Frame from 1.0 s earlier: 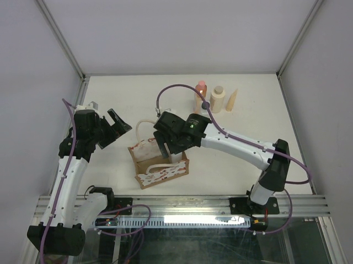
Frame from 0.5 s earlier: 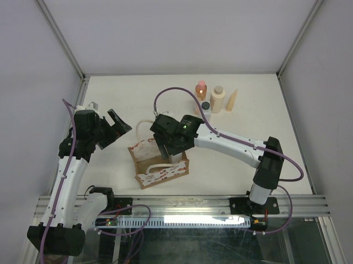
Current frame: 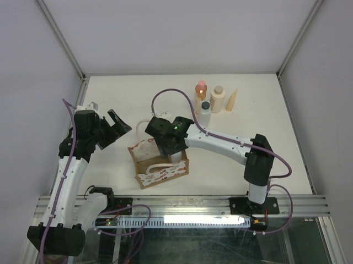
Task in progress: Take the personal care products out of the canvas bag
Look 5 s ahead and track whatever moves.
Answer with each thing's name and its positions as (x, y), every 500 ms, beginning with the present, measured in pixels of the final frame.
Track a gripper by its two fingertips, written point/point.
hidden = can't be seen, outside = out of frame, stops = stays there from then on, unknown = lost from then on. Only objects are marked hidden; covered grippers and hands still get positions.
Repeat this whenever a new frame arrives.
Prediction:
white bottle with black cap: (175, 155) (172, 154) (170, 148) (178, 131) (205, 128) (219, 135) (225, 121) (220, 117) stops
robot's right gripper: (167, 154)/(179, 149) (168, 154)/(177, 150) (163, 149)/(173, 145) (182, 126)/(192, 124) (206, 128)/(217, 126) (220, 133)/(230, 133) (221, 112)/(230, 112) (218, 112)/(227, 112) (217, 114)/(226, 114) (214, 109)/(228, 109) (226, 116)/(244, 115)

